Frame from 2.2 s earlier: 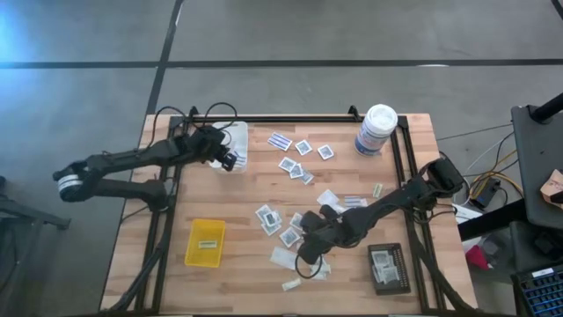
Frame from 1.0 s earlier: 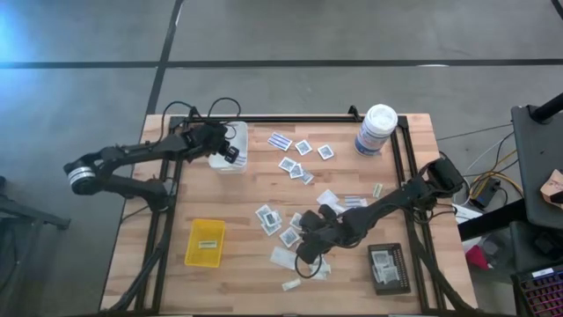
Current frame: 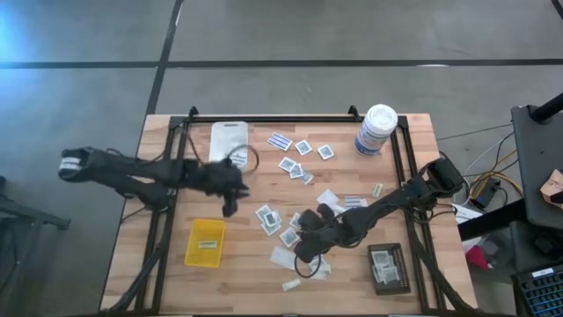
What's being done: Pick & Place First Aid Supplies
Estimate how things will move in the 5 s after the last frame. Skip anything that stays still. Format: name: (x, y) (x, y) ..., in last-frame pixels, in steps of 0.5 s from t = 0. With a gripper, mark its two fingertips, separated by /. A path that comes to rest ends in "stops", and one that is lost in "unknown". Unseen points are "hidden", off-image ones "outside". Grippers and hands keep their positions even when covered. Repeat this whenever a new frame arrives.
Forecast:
small square wipe packet: (270, 218) (270, 218) (270, 218) (270, 218) (270, 218) (271, 217) (271, 217) (272, 217) (272, 217) (273, 220) (286, 227)
robot's left gripper: (248, 189)/(249, 194) (250, 212)/(251, 217) (263, 223)/(263, 228) (267, 217)/(268, 222) (266, 216)/(267, 220) (265, 216)/(267, 221) (265, 217)/(267, 221) (264, 217)/(266, 221) stops
robot's right gripper: (297, 232)/(299, 229) (289, 233)/(292, 227) (284, 225)/(288, 220) (282, 217)/(287, 213) (281, 215)/(286, 211) (283, 215)/(288, 212) (277, 216)/(281, 213) (276, 220)/(281, 217) (276, 220)/(278, 219) (277, 221)/(277, 221) (290, 224)/(290, 224)

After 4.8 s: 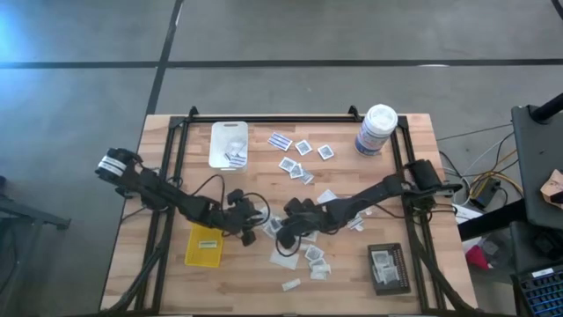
small square wipe packet: (276, 223) (301, 232) (333, 242) (362, 255) (377, 259) stops
robot's left gripper: (262, 214)/(263, 218) (260, 213)/(261, 218) (260, 213)/(261, 218) (259, 213)/(261, 218) (259, 213)/(261, 218) (259, 213)/(261, 218) (260, 213)/(261, 218) (261, 217)/(263, 222) (268, 238)/(268, 244) (276, 251)/(275, 253) (274, 256)/(274, 257)
robot's right gripper: (281, 223)/(281, 223) (307, 230)/(307, 230) (338, 241)/(338, 241) (368, 254)/(368, 254) (388, 262)/(388, 262) (389, 261)/(389, 260) (386, 263)/(391, 259) (381, 261)/(386, 258) (349, 254)/(351, 251) (322, 253)/(323, 250) (312, 255)/(313, 252)

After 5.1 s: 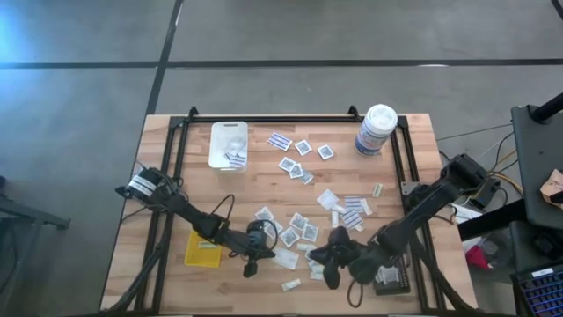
robot's right gripper: (309, 255)/(310, 253) (302, 257)/(303, 255) (292, 266)/(295, 262) (290, 272)/(293, 267) (292, 272)/(291, 265) (292, 266)/(289, 258) (293, 268)/(290, 260) (291, 269)/(287, 262) (290, 261)/(287, 255) (292, 263)/(291, 260) (292, 261)/(292, 261)

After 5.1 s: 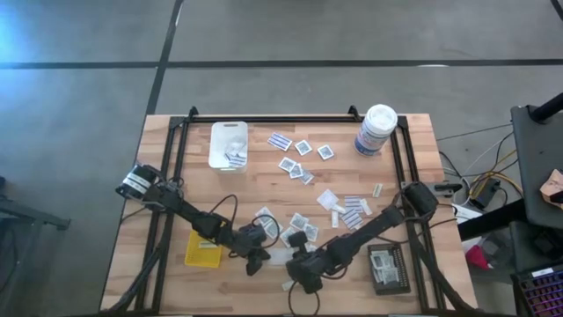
blue-striped white gauze packet: (281, 256) (282, 254) (283, 252) (283, 251) (281, 250) (281, 248) (280, 249) (280, 248) (281, 246) (281, 244) (272, 232)
robot's left gripper: (268, 260)/(268, 260) (270, 258)/(270, 258) (270, 258)/(270, 258) (272, 256)/(270, 263) (274, 252)/(272, 260) (275, 247)/(273, 255) (277, 243)/(276, 249) (276, 246)/(276, 246) (276, 247)/(276, 247) (273, 244)/(273, 244) (263, 229)/(263, 229)
robot's right gripper: (292, 262)/(292, 262) (292, 262)/(292, 262) (290, 262)/(290, 262) (289, 260)/(289, 260) (288, 257)/(288, 257) (286, 257)/(286, 257) (285, 257)/(285, 257) (283, 257)/(283, 257) (284, 258)/(284, 255) (294, 250)/(295, 245) (307, 254)/(307, 250)

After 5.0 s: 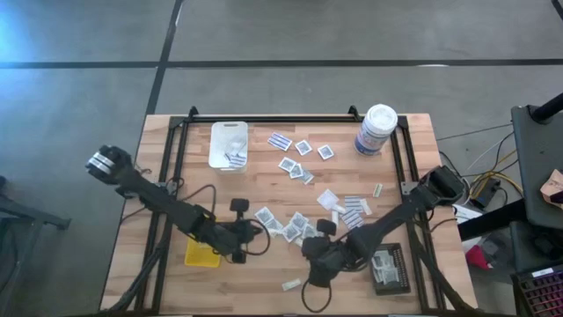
blue-striped white gauze packet: (272, 232) (253, 202) (240, 170) (230, 152) stops
robot's left gripper: (263, 229)/(263, 229) (246, 201)/(246, 201) (235, 171)/(235, 171) (226, 151)/(226, 151) (226, 153)/(226, 153) (225, 152)/(225, 152) (222, 148)/(226, 150) (247, 164)/(248, 168) (261, 207)/(261, 212) (272, 224)/(272, 228) (269, 221)/(269, 226)
robot's right gripper: (307, 254)/(307, 250) (309, 256)/(310, 253) (308, 253)/(309, 250) (307, 252)/(308, 250) (307, 252)/(308, 249) (306, 252)/(307, 249) (305, 253)/(306, 250) (306, 252)/(307, 250) (305, 247)/(306, 245) (305, 246)/(306, 244) (298, 240)/(299, 238)

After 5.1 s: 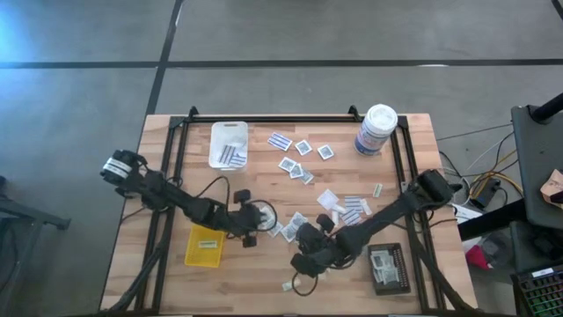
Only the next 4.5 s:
robot's left gripper: (266, 215)/(267, 220) (258, 209)/(259, 213) (253, 207)/(255, 211) (257, 210)/(259, 214) (255, 211)/(256, 214) stops
robot's right gripper: (297, 238)/(298, 236) (282, 224)/(283, 222) (274, 218)/(275, 216) (274, 216)/(276, 214) (272, 212)/(274, 210) (270, 213)/(274, 210) (273, 215)/(278, 213) (270, 220)/(275, 218) (267, 218)/(271, 216) (268, 218)/(268, 218)

